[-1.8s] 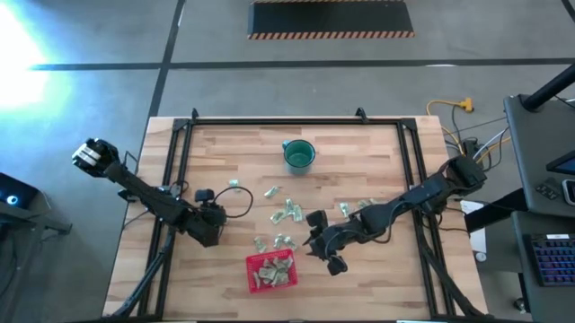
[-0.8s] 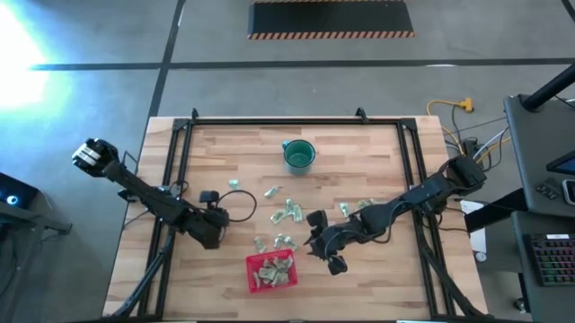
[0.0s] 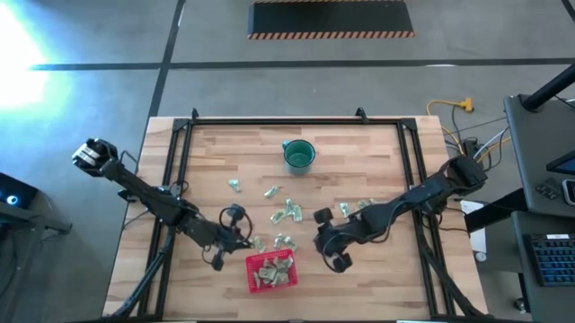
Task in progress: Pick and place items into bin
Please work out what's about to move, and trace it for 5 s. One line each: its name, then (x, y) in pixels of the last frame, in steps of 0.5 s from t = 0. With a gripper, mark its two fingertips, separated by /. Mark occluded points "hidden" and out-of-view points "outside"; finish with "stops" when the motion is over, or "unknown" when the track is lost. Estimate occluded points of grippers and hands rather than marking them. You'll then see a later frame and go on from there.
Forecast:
pale green candy packet: hidden hidden hidden hidden (351, 223) (351, 223) (351, 223) (349, 223) (335, 235) (315, 242) (293, 261)
robot's left gripper: (254, 245)/(254, 245) (263, 265)/(263, 265) (270, 273)/(270, 273) (274, 266)/(271, 271) (272, 262)/(267, 271) (270, 260)/(265, 270) (269, 260)/(264, 269) (269, 260)/(264, 269) (267, 252)/(262, 262) (251, 232)/(250, 242) (242, 228)/(242, 238)
robot's right gripper: (317, 248)/(315, 241) (330, 232)/(329, 225) (340, 229)/(340, 223) (350, 224)/(350, 220) (356, 223)/(357, 217) (355, 231)/(356, 224) (357, 230)/(358, 225) (354, 229)/(354, 229) (335, 237)/(335, 237) (315, 246)/(315, 245) (294, 263)/(294, 263)

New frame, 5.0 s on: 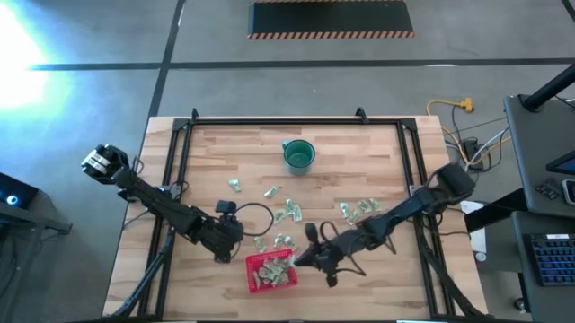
robot's left gripper: (242, 228)/(242, 238) (240, 227)/(240, 236) (232, 223)/(232, 233) (223, 224)/(226, 232) (211, 224)/(216, 231) (212, 227)/(215, 231) (226, 237)/(226, 237) (246, 238)/(246, 238) (257, 256)/(257, 256) (259, 269)/(259, 269) (265, 268)/(263, 271)
robot's right gripper: (294, 263)/(294, 263) (286, 269)/(285, 269) (293, 270)/(289, 263) (304, 270)/(300, 264) (306, 269)/(303, 263) (307, 269)/(303, 263) (307, 269)/(303, 264) (309, 267)/(306, 263) (321, 260)/(318, 255) (331, 235)/(330, 232) (341, 224)/(341, 220)

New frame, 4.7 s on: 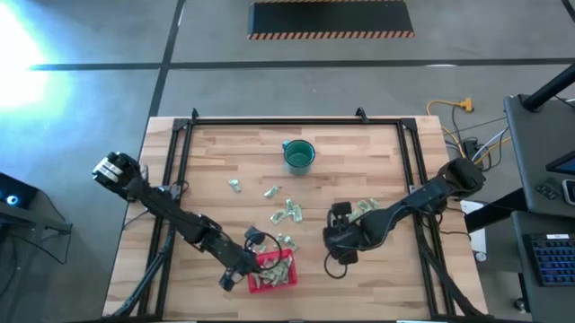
pale green candy packet: (353, 216) hidden hidden hidden hidden hidden hidden (321, 245) (300, 268) (294, 270) (287, 271)
robot's left gripper: (262, 271)/(262, 271) (267, 264)/(262, 272) (268, 263)/(261, 274) (266, 262)/(260, 273) (265, 258)/(259, 270) (265, 245)/(261, 258) (260, 233)/(258, 245) (251, 228)/(250, 240) (247, 224)/(247, 235) stops
robot's right gripper: (333, 233)/(333, 229) (346, 222)/(346, 217) (349, 221)/(350, 215) (353, 218)/(353, 214) (352, 218)/(352, 218) (351, 224)/(351, 224) (338, 235)/(338, 235) (320, 244)/(320, 244) (302, 274)/(302, 274) (285, 276)/(285, 276) (289, 277)/(286, 273)

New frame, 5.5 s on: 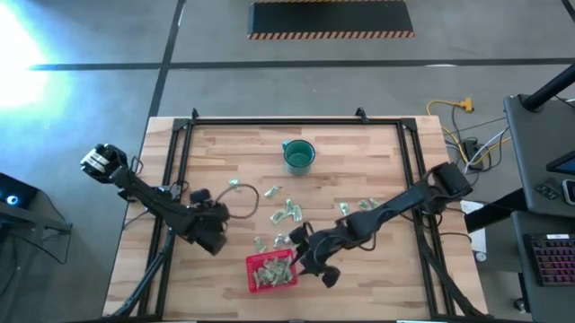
pale green candy packet: (344, 209) (344, 209) (344, 209) (344, 209) (344, 209) (344, 209) (344, 209) (344, 209) (343, 208) (337, 212) (324, 237)
robot's left gripper: (220, 209)/(223, 220) (209, 214)/(214, 223) (208, 217)/(211, 223) (214, 221)/(215, 222) (242, 237)/(242, 237) (256, 270)/(256, 270) (264, 272)/(263, 273) (269, 263)/(263, 274) (264, 259)/(258, 271) (249, 231)/(248, 243) (239, 202)/(241, 213)
robot's right gripper: (298, 273)/(292, 266) (314, 268)/(309, 260) (322, 267)/(318, 259) (337, 232)/(337, 227) (358, 212)/(359, 209) (355, 211)/(356, 208) (349, 210)/(351, 204) (345, 212)/(348, 203) (347, 213)/(348, 207) (342, 213)/(342, 213) (324, 236)/(324, 236)

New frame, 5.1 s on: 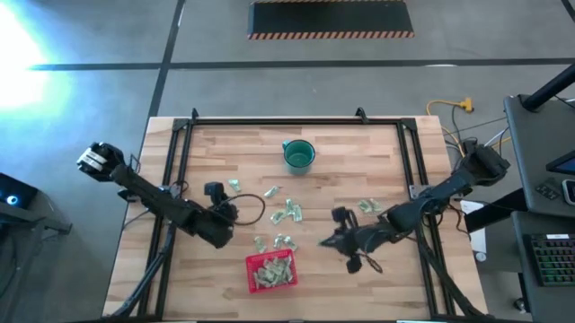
pale green candy packet: (234, 185) (234, 185) hidden hidden hidden hidden hidden hidden (250, 226) (247, 253) (259, 270)
pale green candy packet: (321, 243) (305, 269) (289, 276) (289, 273) (288, 272) (286, 275) (283, 278) stops
robot's left gripper: (236, 198)/(239, 209) (229, 186)/(233, 196) (236, 181)/(238, 192) (234, 181)/(236, 190) (235, 184)/(235, 186) (236, 187)/(236, 187) (236, 188)/(236, 188) (239, 190)/(239, 190) (248, 207)/(248, 207) (245, 255)/(245, 255) (258, 271)/(258, 271)
robot's right gripper: (321, 243)/(321, 243) (305, 270)/(305, 270) (289, 278)/(289, 278) (289, 272)/(289, 272) (289, 271)/(289, 271) (290, 275)/(290, 275) (289, 282)/(286, 279) (292, 266)/(288, 257) (320, 231)/(320, 224) (339, 212)/(339, 208) (355, 203)/(357, 199)

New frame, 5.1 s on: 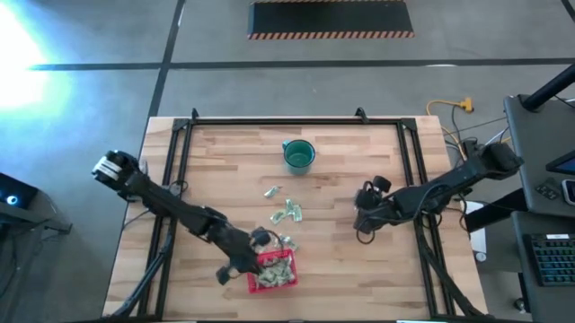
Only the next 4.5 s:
robot's left gripper: (261, 273)/(261, 273) (269, 272)/(269, 272) (268, 265)/(268, 265) (270, 261)/(270, 262) (269, 257)/(266, 262) (266, 256)/(263, 260) (265, 255)/(263, 260) (264, 255)/(262, 260) (264, 239)/(262, 244) (263, 217)/(262, 222)
robot's right gripper: (357, 203)/(359, 198) (358, 205)/(363, 196) (357, 206)/(362, 196) (357, 206)/(362, 197) (357, 206)/(362, 197) (362, 208)/(367, 199) (360, 205)/(365, 196) (360, 202)/(361, 200) (341, 210)/(341, 209) (320, 221)/(320, 221)

